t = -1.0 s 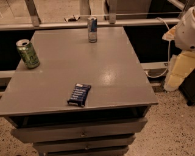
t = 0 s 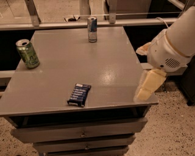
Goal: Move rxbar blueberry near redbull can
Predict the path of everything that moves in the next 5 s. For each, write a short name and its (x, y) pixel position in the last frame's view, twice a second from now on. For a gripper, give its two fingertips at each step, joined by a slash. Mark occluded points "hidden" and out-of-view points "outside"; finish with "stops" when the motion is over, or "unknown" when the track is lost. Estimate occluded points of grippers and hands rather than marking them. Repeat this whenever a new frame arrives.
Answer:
dark blue RXBAR snack bar: (79, 95) (79, 95) (79, 95) (79, 95) (79, 95) (78, 98) (77, 97) (79, 91) (82, 83) (89, 65) (90, 59)
robot gripper: (137, 100)/(137, 51) (105, 113)/(105, 63) (87, 117)/(89, 69) (78, 120)/(81, 74) (76, 123)/(80, 78) (75, 116)/(78, 85) (76, 107)/(77, 90) (78, 97)/(78, 88) (81, 87)/(83, 79) (89, 68)/(90, 60) (90, 62)/(91, 54)

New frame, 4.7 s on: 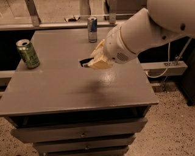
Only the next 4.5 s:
dark blue RXBAR snack bar: (89, 62) (91, 57) (91, 50) (91, 42) (93, 40) (98, 39) (100, 40) (101, 42) stops
robot gripper: (89, 65)/(90, 57) (90, 60)/(92, 53) (91, 53)/(92, 46) (91, 45)/(92, 39) (93, 42)/(93, 36) (97, 42)/(98, 36) (99, 42)/(100, 37) (98, 50)/(100, 28) (101, 52)/(106, 23) (104, 52)/(111, 19)

